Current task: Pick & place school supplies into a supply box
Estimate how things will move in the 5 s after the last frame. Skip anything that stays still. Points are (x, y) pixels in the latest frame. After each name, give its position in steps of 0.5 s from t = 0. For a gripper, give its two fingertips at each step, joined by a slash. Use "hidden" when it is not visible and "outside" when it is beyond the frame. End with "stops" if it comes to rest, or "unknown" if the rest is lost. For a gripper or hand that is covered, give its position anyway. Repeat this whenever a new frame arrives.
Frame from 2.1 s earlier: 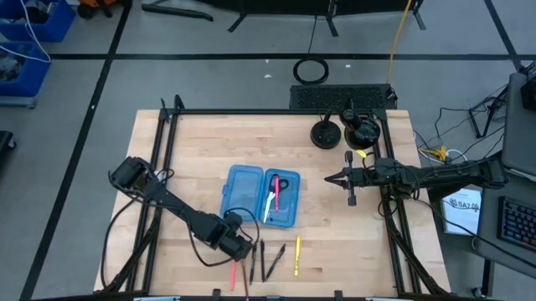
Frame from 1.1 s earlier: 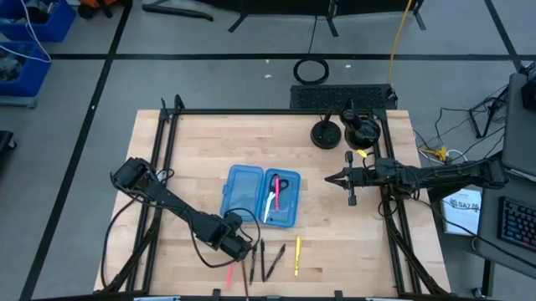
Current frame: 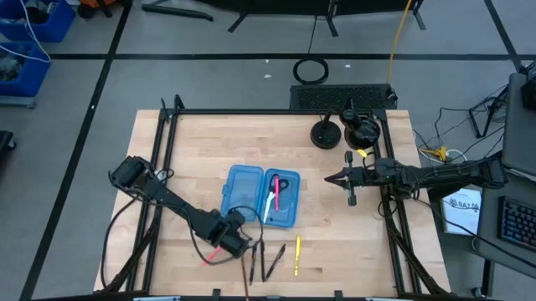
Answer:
pink pen with yellow end: (219, 248) (232, 242) (259, 219) (271, 198) (274, 195) (270, 198) (267, 199) (265, 199) (264, 200) stops
pink marker: (276, 194) (276, 194) (276, 194) (276, 194) (276, 195) (276, 197) (275, 199) (274, 200) (273, 201) (270, 201) (268, 203)
robot's left gripper: (236, 232)/(236, 233) (250, 222)/(250, 222) (272, 195)/(273, 196) (279, 173)/(280, 173) (279, 174)/(280, 174) (275, 176)/(275, 177) (273, 182)/(274, 182) (271, 181)/(273, 182) stops

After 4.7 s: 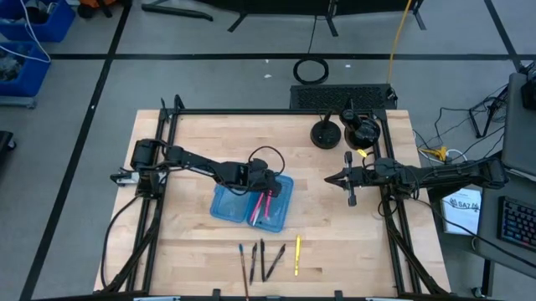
pink pen with yellow end: (260, 200) (261, 203) (265, 201) (262, 202) (262, 202) (262, 202) (262, 202) (263, 202) (266, 202) (270, 202) (272, 204)
pink marker: (269, 201) (267, 204) (267, 207) (270, 207) (270, 207) (270, 207) (270, 207) (270, 207) (273, 208) (276, 208) (289, 211)
robot's left gripper: (267, 182)/(269, 183) (267, 184)/(270, 186) (267, 181)/(275, 184) (264, 173)/(268, 176) (246, 186)/(247, 186) (214, 179)/(214, 179) (211, 180)/(211, 180) (210, 184)/(210, 184) (216, 193)/(216, 193) (222, 199)/(222, 199) (219, 201)/(219, 201)
robot's right gripper: (324, 178)/(324, 178) (324, 178)/(324, 178) (324, 179)/(324, 179) (324, 179)/(324, 179) (324, 179)/(324, 179) (324, 179)/(324, 179) (318, 191)/(318, 191) (303, 197)/(303, 197) (294, 186)/(294, 186) stops

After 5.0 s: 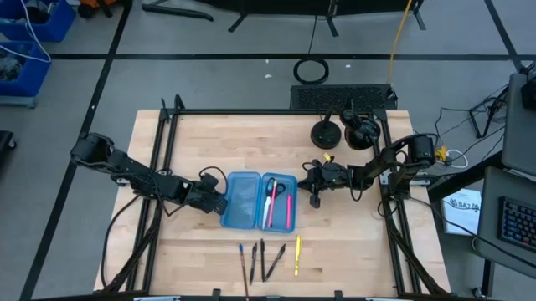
robot's left gripper: (219, 201)/(219, 201) (215, 204)/(215, 204) (214, 207)/(214, 207) (216, 211)/(216, 211) (210, 210)/(210, 210) (216, 217)/(216, 217) (233, 202)/(233, 202) (216, 176)/(216, 176) (218, 160)/(218, 161) stops
robot's right gripper: (294, 184)/(294, 184) (295, 185)/(295, 185) (295, 181)/(295, 181) (294, 180)/(294, 180) (296, 182)/(296, 182) (307, 194)/(307, 194) (309, 200)/(309, 200) (303, 199)/(303, 199) (289, 232)/(289, 232) (293, 272)/(293, 272) (288, 264)/(294, 262)

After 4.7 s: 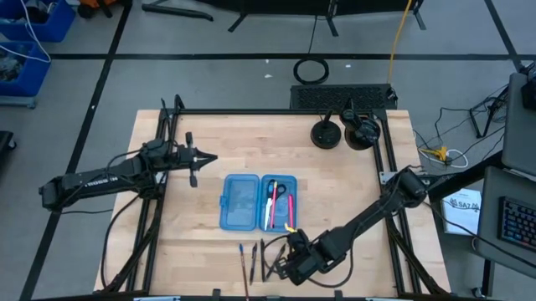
yellow highlighter: hidden hidden hidden (297, 255) (296, 256) (299, 257) (300, 257) (295, 256) (291, 251) (288, 233) (286, 215)
robot's right gripper: (290, 265)/(291, 265) (291, 265)/(302, 263) (289, 261)/(299, 258) (315, 268)/(323, 266) (319, 263)/(324, 260) (314, 257)/(318, 253) (318, 257)/(319, 256) (305, 260)/(306, 260) (290, 266)/(291, 266) (271, 215)/(272, 215) (275, 208)/(276, 208)

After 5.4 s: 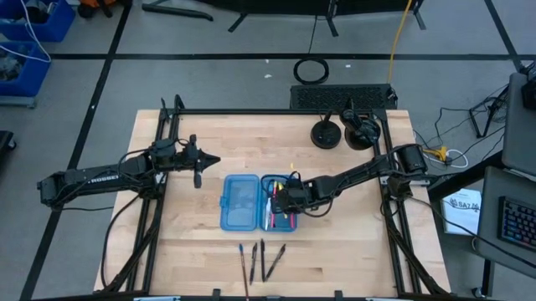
robot's left gripper: (221, 158)/(221, 160) (221, 158)/(221, 160) (221, 158)/(221, 160) (221, 158)/(221, 160) (222, 163)/(222, 164) (223, 170)/(222, 171) (222, 175)/(222, 177) (223, 174)/(223, 175) (242, 237)/(242, 237) (241, 278)/(241, 278) (249, 281)/(250, 282)
robot's right gripper: (281, 209)/(282, 209) (279, 210)/(283, 209) (275, 204)/(279, 203) (285, 195)/(285, 195) (296, 202)/(296, 202) (319, 191)/(319, 191) (328, 187)/(328, 187) (328, 190)/(328, 190) (330, 201)/(330, 201) stops

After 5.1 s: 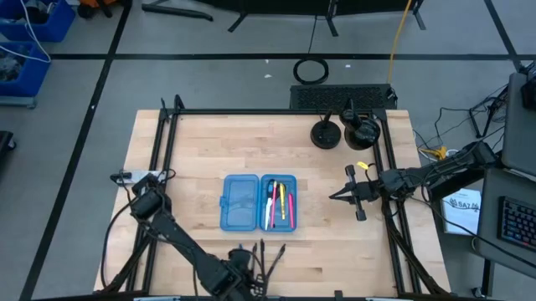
blue-tipped paintbrush: (244, 272) (244, 272) (244, 272) (244, 272) (244, 272) (244, 272) (243, 272) (239, 271) (229, 270) stops
robot's left gripper: (250, 278)/(250, 278) (244, 276)/(252, 279) (239, 271)/(248, 272) (241, 269)/(249, 271) (236, 273)/(244, 275) (229, 276)/(236, 279) (239, 274)/(240, 274) (246, 271)/(246, 271) (245, 267)/(246, 267) (212, 263)/(223, 269) (219, 245)/(229, 251)

